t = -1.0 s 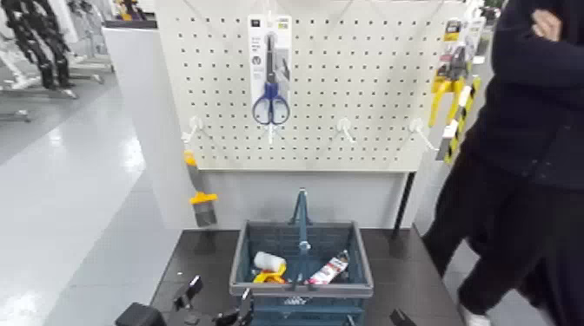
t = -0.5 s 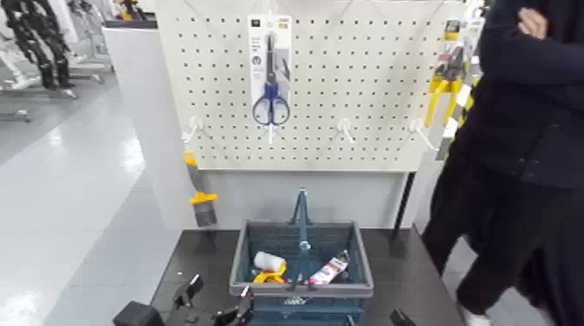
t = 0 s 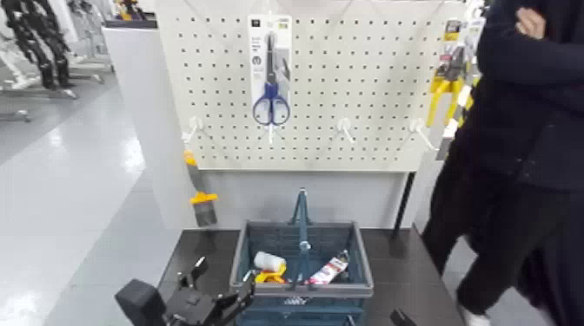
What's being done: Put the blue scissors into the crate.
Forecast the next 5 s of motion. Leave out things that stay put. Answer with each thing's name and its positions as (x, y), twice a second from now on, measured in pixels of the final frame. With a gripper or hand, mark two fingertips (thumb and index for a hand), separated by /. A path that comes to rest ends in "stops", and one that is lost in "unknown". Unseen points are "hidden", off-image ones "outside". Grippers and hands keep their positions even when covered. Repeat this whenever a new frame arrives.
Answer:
blue scissors in card packaging: (270, 70) (270, 70) (270, 70) (270, 70) (270, 70) (270, 70) (270, 70) (270, 70) (268, 68) (267, 67) (276, 51)
hand on the right: (534, 10)/(518, 10) (540, 9)/(526, 8) (542, 9)/(527, 8) (543, 9)/(527, 8) (542, 10)/(526, 9) (542, 10)/(527, 9) stops
robot's left gripper: (207, 264)/(252, 277) (214, 222)/(253, 238) (213, 178)/(248, 195) (220, 145)/(251, 163) (230, 117)/(260, 137) (237, 99)/(267, 119) (246, 81)/(273, 102) (254, 67)/(278, 88) (269, 70)/(276, 76) (271, 70)/(272, 70) (277, 55)/(278, 56)
robot's right gripper: (346, 324)/(394, 315) (345, 324)/(393, 314) (343, 323)/(390, 313) (340, 322)/(387, 311) (339, 322)/(386, 310) stops

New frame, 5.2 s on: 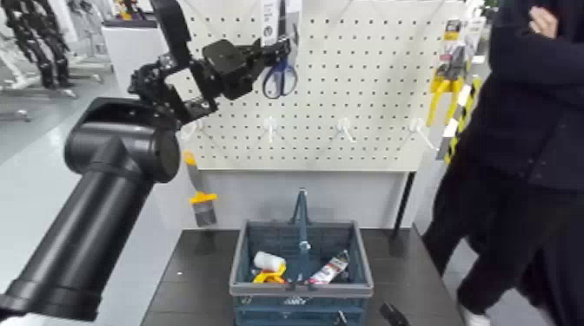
blue scissors in card packaging: (281, 41) (288, 39) (302, 69) (294, 130) (283, 171) (278, 192) (272, 213) (273, 232) (284, 248) (295, 263) (295, 263)
hand on the left: outside outside outside outside outside outside outside (448, 228)/(420, 229) (447, 208)/(429, 210) (446, 188)/(438, 192) (450, 181)/(440, 185)
robot's left gripper: (286, 42)/(286, 43) (293, 40)/(294, 40) (308, 76)/(309, 77) (299, 133)/(300, 134) (288, 173)/(288, 174) (281, 198)/(281, 198) (276, 218)/(277, 218) (272, 230)/(274, 232) (260, 232)/(278, 245) (247, 222)/(275, 243) (215, 239)/(255, 259)

